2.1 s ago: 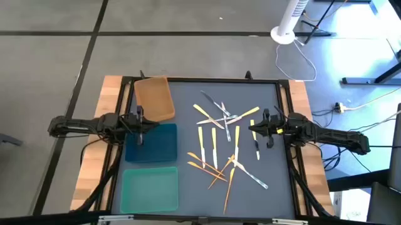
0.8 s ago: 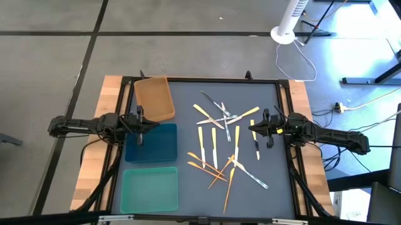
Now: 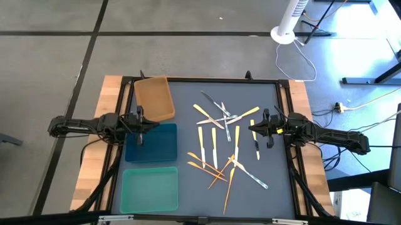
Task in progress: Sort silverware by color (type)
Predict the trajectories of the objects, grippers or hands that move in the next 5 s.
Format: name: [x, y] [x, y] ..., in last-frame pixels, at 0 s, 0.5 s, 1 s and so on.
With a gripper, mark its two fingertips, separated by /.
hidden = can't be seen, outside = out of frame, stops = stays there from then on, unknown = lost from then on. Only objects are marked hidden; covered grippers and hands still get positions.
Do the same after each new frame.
robot's right gripper: [249, 128]/[249, 128] [249, 129]/[249, 122] [249, 130]/[249, 121] [254, 124]/[253, 114] [247, 121]/[249, 112] [242, 121]/[245, 110] [240, 117]/[242, 107] [244, 116]/[246, 107] [245, 119]/[246, 110] stops

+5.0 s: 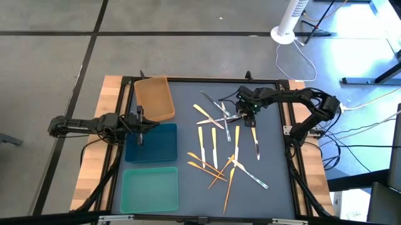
yellow-handled knife: [242, 116] [242, 116] [243, 115] [244, 115] [245, 114] [234, 113] [221, 117] [214, 121] [211, 123] [211, 125] [210, 129]
robot's left gripper: [160, 124]/[160, 124] [160, 124]/[160, 124] [160, 124]/[160, 124] [160, 124]/[160, 124] [160, 124]/[160, 124] [160, 124]/[160, 124] [158, 119]/[158, 119] [158, 115]/[158, 117] [163, 113]/[163, 115] [178, 109]/[180, 111] [198, 114]/[201, 115]
robot's right gripper: [245, 119]/[245, 113] [245, 117]/[245, 114] [245, 116]/[245, 114] [245, 116]/[245, 115] [246, 116]/[246, 115] [236, 113]/[236, 111] [224, 115]/[223, 114] [213, 119]/[212, 118] [209, 125]/[208, 125] [209, 126]/[208, 125] [207, 133]/[206, 133]

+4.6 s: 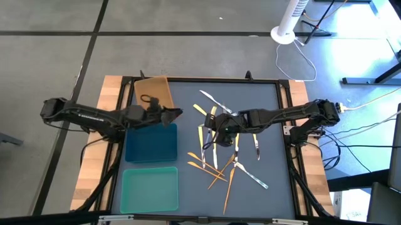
yellow-handled knife: [211, 125] [210, 130] [209, 135] [208, 139] [208, 140] [208, 141] stops
robot's left gripper: [182, 110]/[184, 112] [202, 116]/[204, 116] [209, 119]/[211, 119] [208, 122]/[211, 122] stops
robot's right gripper: [209, 126]/[208, 126] [207, 135]/[205, 134] [208, 134]/[207, 134] [207, 142]/[206, 141] [207, 141]/[206, 141] [207, 141]/[206, 141] [207, 141]/[206, 141] [209, 142]/[204, 141] [209, 142]/[204, 140] [211, 150]/[205, 146] [212, 161]/[207, 158]

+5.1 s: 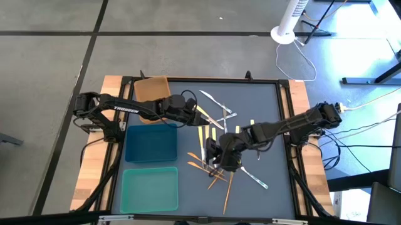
yellow-handled knife: [207, 143] [207, 135] [200, 119] [184, 105] [169, 97] [159, 92] [156, 95] [156, 98] [160, 99] stops
robot's left gripper: [208, 123]/[209, 123] [208, 116]/[209, 117] [201, 99]/[202, 99] [179, 83]/[180, 83] [163, 78]/[164, 78] [151, 74]/[152, 74] [147, 77]/[148, 77] [148, 83]/[149, 82] stops
robot's right gripper: [212, 163]/[206, 159] [218, 158]/[213, 154] [229, 155]/[224, 149] [233, 154]/[228, 149] stops

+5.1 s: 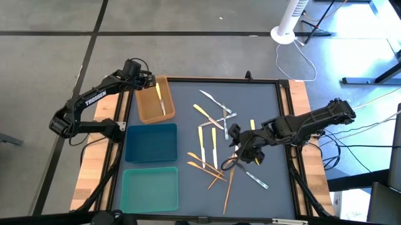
robot's left gripper: [147, 84]/[150, 83] [147, 84]/[150, 83] [150, 84]/[152, 84] [154, 79]/[156, 79] [163, 85]/[165, 85] [167, 90]/[169, 91] stops
robot's right gripper: [235, 152]/[230, 146] [232, 132]/[229, 125] [229, 108]/[228, 101] [228, 96]/[230, 89] [228, 93]/[230, 87] [226, 100]/[228, 94] [227, 107]/[228, 102] [228, 111]/[230, 106] stops

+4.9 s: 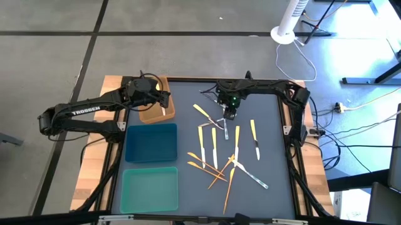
silver knife: [217, 102] [217, 103] [213, 105] [213, 105] [211, 107] [208, 108] [206, 111] [206, 121] [197, 129] [178, 132] [165, 129]
robot's left gripper: [168, 92]/[171, 93] [168, 92]/[171, 93] [168, 92]/[171, 93] [168, 92]/[171, 93] [171, 97]/[173, 99] [178, 102]/[179, 105] [187, 104]/[188, 110] [191, 105]/[192, 111] [184, 104]/[184, 110] [181, 101]/[181, 107] [169, 92]/[169, 99]
robot's right gripper: [229, 113]/[231, 108] [229, 113]/[230, 109] [229, 112]/[230, 111] [229, 111]/[230, 110] [230, 109]/[230, 108] [227, 116]/[227, 115] [219, 117]/[220, 117] [210, 122]/[210, 121] [207, 134]/[207, 133] [199, 138]/[199, 137] [182, 134]/[182, 133]

